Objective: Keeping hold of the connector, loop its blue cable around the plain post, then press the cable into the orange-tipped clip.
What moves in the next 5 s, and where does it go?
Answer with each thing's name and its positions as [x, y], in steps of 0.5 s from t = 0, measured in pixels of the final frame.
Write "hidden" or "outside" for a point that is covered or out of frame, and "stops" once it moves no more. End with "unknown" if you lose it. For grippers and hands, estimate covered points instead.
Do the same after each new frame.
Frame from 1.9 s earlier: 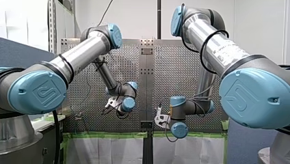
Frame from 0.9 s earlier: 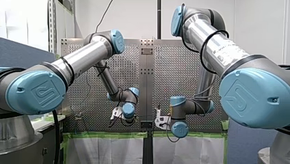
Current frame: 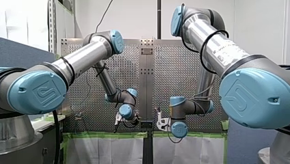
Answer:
robot's left gripper: [137, 122] [141, 124] [145, 120] [148, 120] [151, 120] [149, 120] [147, 118] [149, 114] [152, 113] [152, 113] [151, 116]
robot's right gripper: [175, 120] [176, 120] [176, 120] [177, 119] [177, 119] [177, 119] [177, 119] [178, 118] [182, 116] [182, 122] [181, 120]

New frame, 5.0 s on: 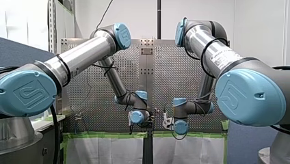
thin blue cable: [121, 104] [121, 103] [121, 102] [122, 101] [124, 101] [125, 100] stops
robot's left gripper: [151, 116] [150, 111] [150, 112] [150, 110] [146, 105] [145, 105] [145, 109] [145, 110] [151, 111] [156, 119] [156, 114]
robot's right gripper: [181, 120] [180, 118] [182, 115] [183, 111] [185, 107] [187, 107] stops

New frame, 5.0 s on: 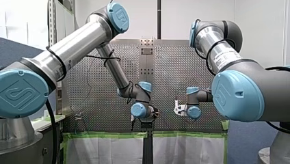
robot's left gripper: [156, 114] [156, 110] [155, 111] [157, 110] [155, 114] [155, 114] [156, 114] [155, 115] [154, 112] [150, 105] [146, 98]

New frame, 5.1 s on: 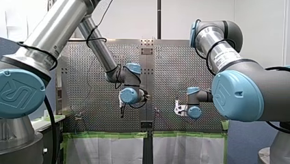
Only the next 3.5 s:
robot's left gripper: [146, 96] [141, 91] [135, 88] [128, 84] [130, 82] stops
robot's right gripper: [188, 109] [187, 109] [188, 109] [187, 100] [187, 92] stops

